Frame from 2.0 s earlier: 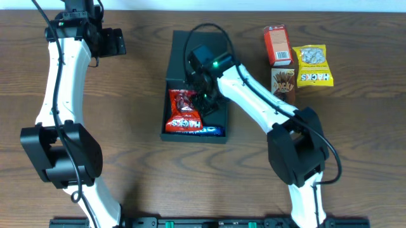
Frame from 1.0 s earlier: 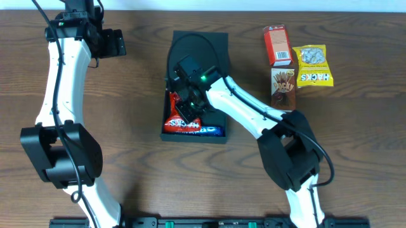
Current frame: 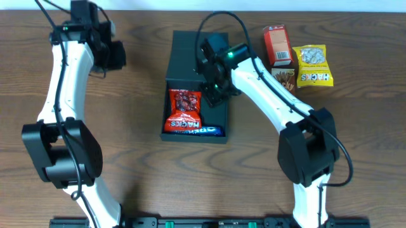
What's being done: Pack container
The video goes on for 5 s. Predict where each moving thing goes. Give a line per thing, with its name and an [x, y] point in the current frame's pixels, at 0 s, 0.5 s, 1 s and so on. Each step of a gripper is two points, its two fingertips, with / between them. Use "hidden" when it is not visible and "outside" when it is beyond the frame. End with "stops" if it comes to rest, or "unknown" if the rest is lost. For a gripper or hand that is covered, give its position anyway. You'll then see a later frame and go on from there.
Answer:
black box with hinged lid: [197, 87] [197, 87] [198, 87] [198, 87] [201, 87] [206, 87] stops
red Hacks candy bag: [184, 111] [184, 111] [182, 110] [184, 111] [188, 111] [193, 110] stops
blue Oreo pack: [197, 131] [197, 131] [197, 131] [197, 131] [200, 131] [205, 130] stops
yellow Hacks candy bag: [313, 66] [313, 66] [313, 66] [313, 66] [313, 66] [313, 66] [314, 64] [318, 60] [275, 53] [235, 86] [223, 107]
robot's left gripper: [120, 67]/[121, 67] [149, 100]/[150, 100] [165, 104]/[165, 103] [165, 104]/[165, 103] [164, 103]/[165, 103] [151, 106]/[175, 99] [132, 105]/[153, 92] [128, 105]/[148, 91] [120, 81]/[143, 72] [127, 78]/[153, 77] [125, 78]/[152, 77]
robot's right gripper: [211, 105]/[211, 105] [206, 120]/[206, 120] [194, 120]/[194, 120] [192, 120]/[192, 120] [281, 48]/[287, 47] [301, 54]/[331, 53] [301, 68]/[318, 68] [312, 65]/[314, 65] [274, 51]/[277, 51] [224, 91]/[226, 91] [219, 113]/[221, 113]

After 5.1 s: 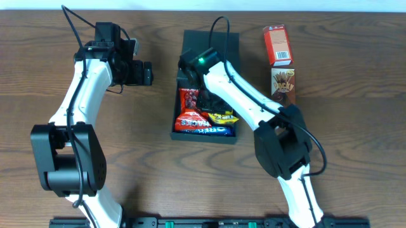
robot's right gripper: [220, 115]/[222, 115] [201, 102]/[229, 103] [212, 106]/[212, 106] [212, 118]/[212, 118] [219, 115]/[219, 115] [219, 124]/[219, 124] [218, 122]/[218, 122] [217, 105]/[217, 105] [220, 111]/[220, 111] [237, 57]/[245, 56] [264, 26]/[294, 24]

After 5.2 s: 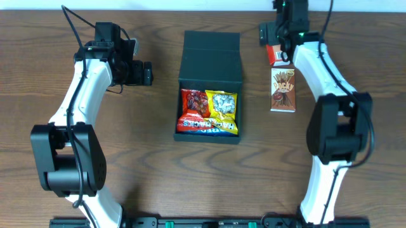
red carton with barcode: [278, 46] [278, 46] [280, 46] [281, 46] [271, 29] [235, 49] [213, 75] [201, 98] [205, 116] stops
robot's right gripper: [261, 32]/[289, 28] [267, 47]/[294, 43] [268, 54]/[293, 51] [271, 55]/[289, 53] [262, 36]/[280, 33] [221, 58]/[240, 54] [197, 93]/[216, 90] [190, 105]/[209, 102] [184, 105]/[215, 102] [210, 95]/[210, 95] [227, 83]/[231, 82]

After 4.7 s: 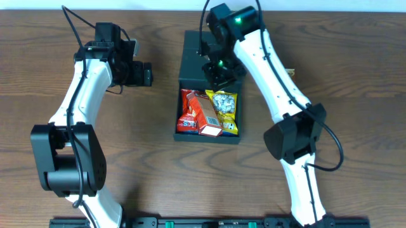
red carton with barcode: [204, 114] [204, 114] [204, 114] [203, 117] [202, 117] [202, 117] [200, 112] [197, 104] stops
robot's left gripper: [125, 80]/[152, 79] [127, 82]/[153, 80] [128, 81]/[154, 79] [128, 81]/[154, 80] [128, 81]/[154, 80] [128, 81]/[154, 80] [128, 81]/[154, 80] [128, 81]/[154, 80] [129, 81]/[154, 80] [157, 95]/[158, 95] [174, 99]/[175, 99]
robot's right gripper: [213, 92]/[214, 91] [237, 85]/[241, 83] [222, 120]/[222, 120] [208, 122]/[208, 122] [202, 117]/[202, 117] [211, 124]/[211, 124] [209, 137]/[209, 137] [198, 129]/[198, 129] [201, 104]/[201, 104] [213, 107]/[213, 107] [207, 112]/[207, 112]

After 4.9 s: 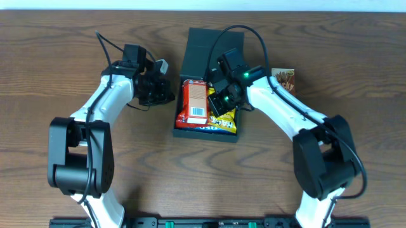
brown Pocky box: [283, 90] [283, 90] [283, 90] [283, 90] [283, 90] [283, 90] [283, 90] [282, 90] [282, 77] [243, 86] [223, 99]
robot's left gripper: [174, 98]/[174, 98] [175, 99]/[175, 99] [175, 98]/[175, 98] [175, 98]/[176, 98] [175, 98]/[175, 98] [175, 98]/[176, 98] [176, 98]/[176, 98] [176, 98]/[176, 98] [176, 98]/[176, 98] [161, 94]/[161, 94] [157, 93]/[157, 93]
robot's right gripper: [209, 111]/[209, 111] [207, 115]/[207, 115] [195, 88]/[195, 88] [188, 106]/[188, 106] [193, 95]/[193, 95] [263, 82]/[290, 79] [268, 95]/[296, 93] [267, 97]/[290, 98] [266, 87]/[287, 89] [223, 90]/[244, 88] [210, 105]/[230, 106]

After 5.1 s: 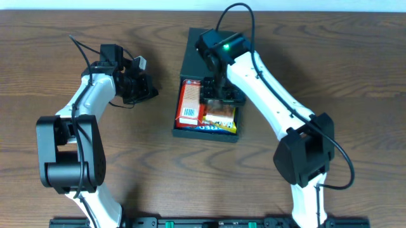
robot's left gripper: [157, 93]/[157, 93] [157, 93]/[157, 93] [157, 93]/[157, 93] [157, 83]/[157, 83] [158, 95]/[158, 95] [172, 111]/[173, 111] [172, 116]/[173, 115] [175, 117]/[175, 117] [174, 113]/[174, 112] [171, 57]/[171, 57] [170, 68]/[171, 68]
robot's right gripper: [204, 106]/[232, 107] [214, 99]/[214, 99] [214, 115]/[214, 115] [232, 67]/[232, 67] [245, 91]/[245, 91] [240, 90]/[240, 90] [238, 88]/[238, 88] [238, 87]/[238, 87] [239, 87]/[239, 87] [254, 59]/[254, 59] [242, 68]/[242, 68]

